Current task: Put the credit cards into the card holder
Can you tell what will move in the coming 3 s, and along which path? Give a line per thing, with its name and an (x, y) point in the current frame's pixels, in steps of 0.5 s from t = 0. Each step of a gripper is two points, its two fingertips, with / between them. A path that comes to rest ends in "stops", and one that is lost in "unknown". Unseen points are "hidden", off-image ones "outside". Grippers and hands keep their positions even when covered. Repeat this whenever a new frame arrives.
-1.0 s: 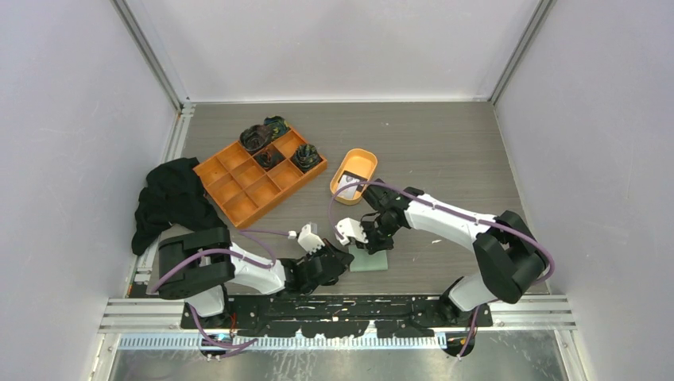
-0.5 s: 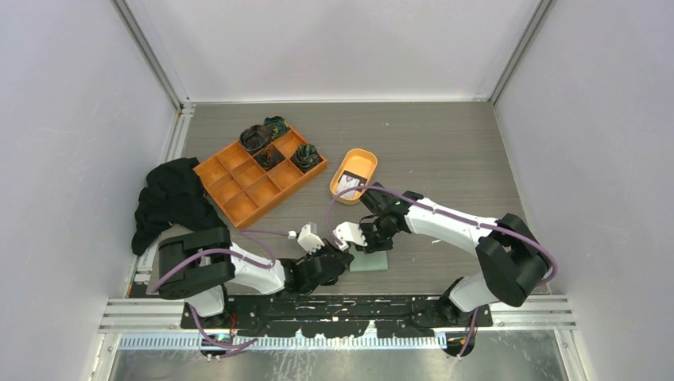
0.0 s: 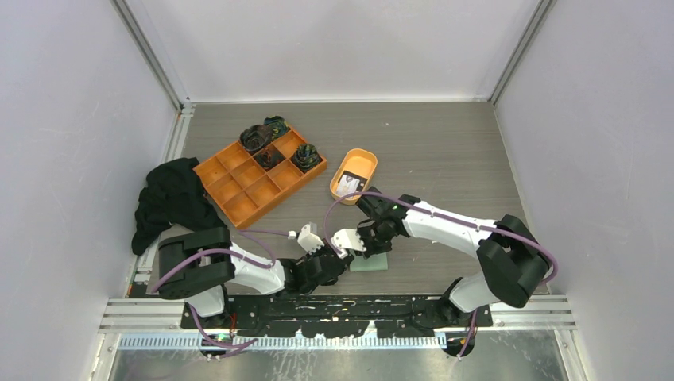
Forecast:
green card holder: (368, 258) (368, 258) (368, 258) (368, 258) (366, 259) (360, 261) (355, 263)
robot's left gripper: (350, 256)/(351, 256) (350, 257)/(350, 256) (349, 258)/(349, 257) (349, 257)/(350, 257) (348, 257)/(349, 257) (316, 234)/(341, 241) (290, 209)/(316, 224)
robot's right gripper: (368, 253)/(368, 253) (368, 254)/(368, 254) (367, 255)/(367, 255) (369, 261)/(367, 258) (378, 255)/(374, 238) (401, 175)/(426, 163) (422, 133)/(454, 130)

